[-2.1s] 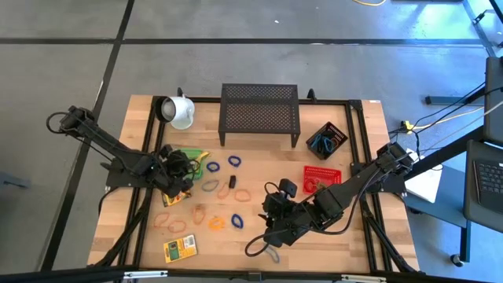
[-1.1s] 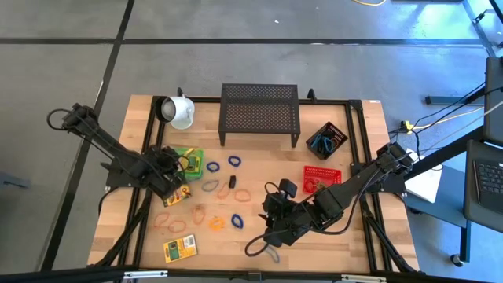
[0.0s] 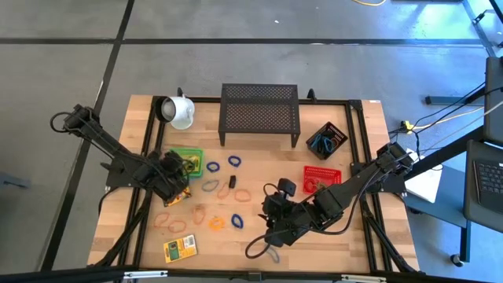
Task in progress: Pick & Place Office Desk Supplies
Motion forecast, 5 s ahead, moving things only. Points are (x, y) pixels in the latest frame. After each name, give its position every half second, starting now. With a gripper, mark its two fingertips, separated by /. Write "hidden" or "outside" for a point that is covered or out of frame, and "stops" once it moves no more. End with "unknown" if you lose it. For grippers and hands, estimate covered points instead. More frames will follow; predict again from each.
robot's left gripper: (179, 165)/(183, 170) (180, 172)/(184, 178) (194, 179)/(197, 185) (189, 186)/(192, 191) (191, 177)/(195, 181) (191, 181)/(195, 185) (188, 179)/(192, 184) (185, 171)/(189, 176) (184, 175)/(188, 179) (190, 187)/(192, 192) (193, 179)/(196, 185)
robot's right gripper: (259, 215)/(262, 204) (260, 215)/(261, 204) (257, 208)/(258, 197) (252, 184)/(258, 175) (253, 179)/(259, 170) (253, 178)/(260, 169) (253, 174)/(259, 165) stops

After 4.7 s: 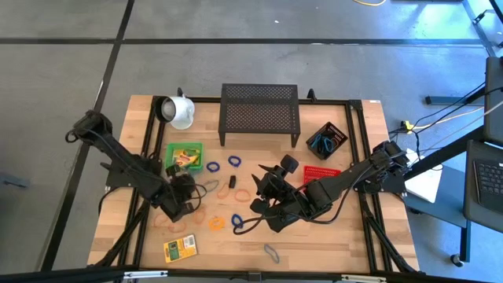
light blue rubber band: (191, 173) (191, 173) (191, 173) hidden hidden hidden hidden (231, 207) (232, 211) stops
robot's left gripper: (192, 184)/(194, 190) (191, 175)/(194, 180) (187, 174)/(192, 178) (191, 178)/(191, 178) (201, 181)/(201, 181) (205, 171)/(205, 171) (221, 191)/(221, 191) (229, 214)/(229, 214) (230, 219)/(230, 219) (231, 219)/(231, 219) (232, 210)/(231, 215)
robot's right gripper: (253, 174)/(259, 165) (253, 173)/(259, 165) (252, 170)/(259, 162) (252, 172)/(258, 163) (252, 172)/(258, 163) (252, 172)/(258, 163) (252, 182)/(257, 173) (237, 206)/(238, 195) (233, 215)/(232, 204) (233, 212)/(233, 207) (235, 208)/(235, 208)

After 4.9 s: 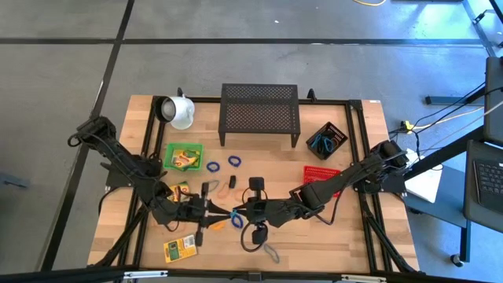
light blue rubber band: (233, 214) hidden hidden hidden hidden hidden hidden hidden (327, 145) stops
robot's left gripper: (231, 214)/(231, 216) (230, 196)/(232, 206) (229, 201)/(231, 210) (230, 198)/(232, 207) (231, 196)/(232, 205) (226, 200)/(228, 209) (206, 218)/(206, 226) (200, 218)/(199, 226) (196, 218)/(195, 223) (197, 220)/(197, 221) (218, 212)/(218, 212)
robot's right gripper: (233, 210)/(233, 209) (267, 178)/(267, 177) (316, 149)/(317, 149) (332, 139)/(333, 138) (327, 139)/(334, 136) (323, 143)/(332, 137) (298, 148)/(306, 142) (274, 163)/(279, 154) (266, 160)/(271, 150) (259, 167)/(264, 157) (249, 185)/(250, 174)

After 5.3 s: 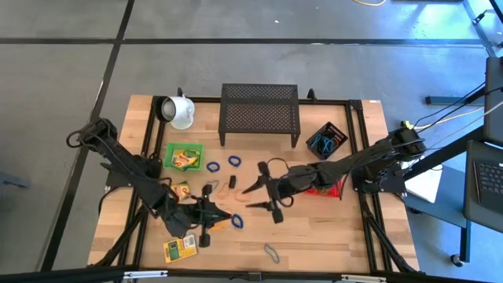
salmon rubber band: (229, 213) (236, 212) (246, 204) (246, 203) (248, 195) (255, 178) hidden hidden hidden hidden hidden
robot's left gripper: (232, 217)/(232, 217) (240, 218)/(240, 219) (248, 207)/(248, 208) (248, 207)/(248, 207) (248, 200)/(248, 208) (243, 186)/(245, 196) (240, 188)/(242, 198) (239, 192)/(241, 202) (237, 195)/(239, 204) (237, 194)/(239, 204) (231, 197)/(233, 206)
robot's right gripper: (245, 207)/(242, 194) (240, 214)/(236, 202) (240, 214)/(236, 202) (238, 208)/(238, 208) (236, 194)/(236, 194) (257, 174)/(257, 174) (286, 146)/(286, 145) (315, 133)/(315, 132) (320, 143)/(320, 143) (317, 146)/(321, 144) (315, 143)/(324, 140)

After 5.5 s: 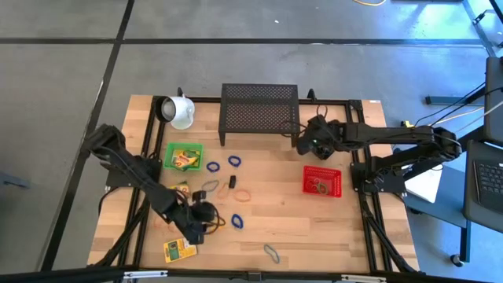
yellow-orange elastic band: (217, 223) (217, 223) (217, 222) (221, 217) (230, 208) (236, 200) (241, 191) hidden hidden hidden hidden
robot's left gripper: (213, 217)/(213, 226) (213, 220)/(212, 228) (213, 223)/(213, 224) (220, 216)/(220, 218) (230, 208)/(231, 209) (236, 197)/(237, 198) (242, 192)/(242, 194) (241, 190)/(242, 196) (232, 187)/(235, 196) (224, 189)/(228, 197) (223, 192)/(226, 200)
robot's right gripper: (303, 136)/(310, 132) (285, 137)/(291, 132) (274, 150)/(280, 145) (259, 164)/(262, 157) (241, 200)/(239, 190) (241, 202)/(238, 192) (239, 195)/(237, 186) (238, 188)/(238, 186) (262, 171)/(262, 169) (300, 176)/(301, 175) (314, 179)/(315, 178)

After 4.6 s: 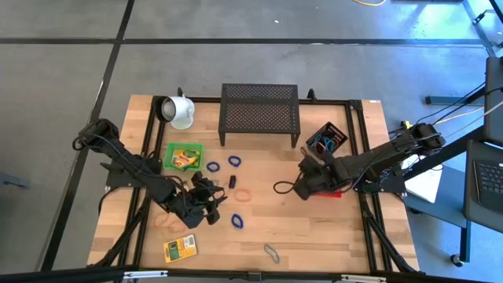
robot's left gripper: (223, 189)/(227, 197) (222, 194)/(225, 201) (216, 211)/(218, 219) (191, 222)/(195, 229) (186, 222)/(190, 229) (178, 227)/(183, 234) (178, 224)/(183, 230) (181, 225)/(181, 226) (188, 227)/(188, 227) stops
robot's right gripper: (304, 175)/(305, 173) (314, 180)/(316, 179) (312, 181)/(316, 178) (308, 182)/(316, 176) (306, 182)/(314, 177) (305, 183)/(313, 177) (304, 183)/(312, 177) (304, 182)/(312, 176) (293, 178)/(300, 171) stops

